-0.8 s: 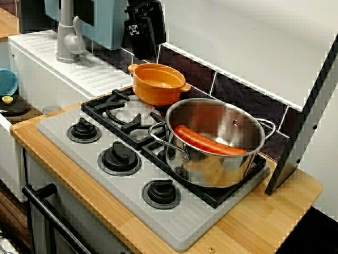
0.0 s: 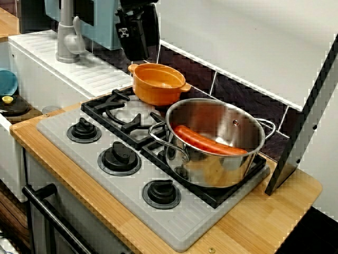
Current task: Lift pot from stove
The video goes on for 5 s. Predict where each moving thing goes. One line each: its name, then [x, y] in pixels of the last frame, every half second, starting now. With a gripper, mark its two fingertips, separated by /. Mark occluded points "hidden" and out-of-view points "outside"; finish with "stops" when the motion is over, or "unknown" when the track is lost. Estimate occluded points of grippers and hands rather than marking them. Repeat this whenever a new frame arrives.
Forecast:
orange pot: [159, 84] [159, 84] [159, 84] [159, 84] [159, 84] [159, 84] [158, 84] [154, 83] [151, 81] [153, 80] [154, 66]
black robot gripper: [138, 60]/[153, 46] [140, 59]/[154, 45] [154, 69]/[165, 53] [153, 84]/[167, 68] [150, 94]/[164, 77] [143, 97]/[157, 79] [139, 99]/[151, 82] [140, 100]/[148, 88] [141, 101]/[146, 94] [144, 100]/[148, 93] [144, 85]/[148, 79]

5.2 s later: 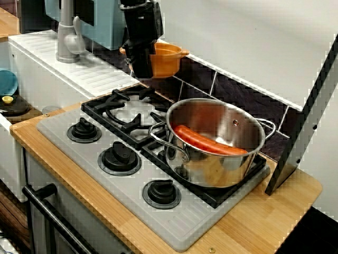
orange pot: [155, 60] [157, 44] [159, 34] hidden hidden hidden hidden hidden hidden hidden hidden
black robot gripper: [144, 78]/[148, 71] [145, 61]/[149, 56] [147, 50]/[151, 46] outside outside outside outside outside outside outside outside

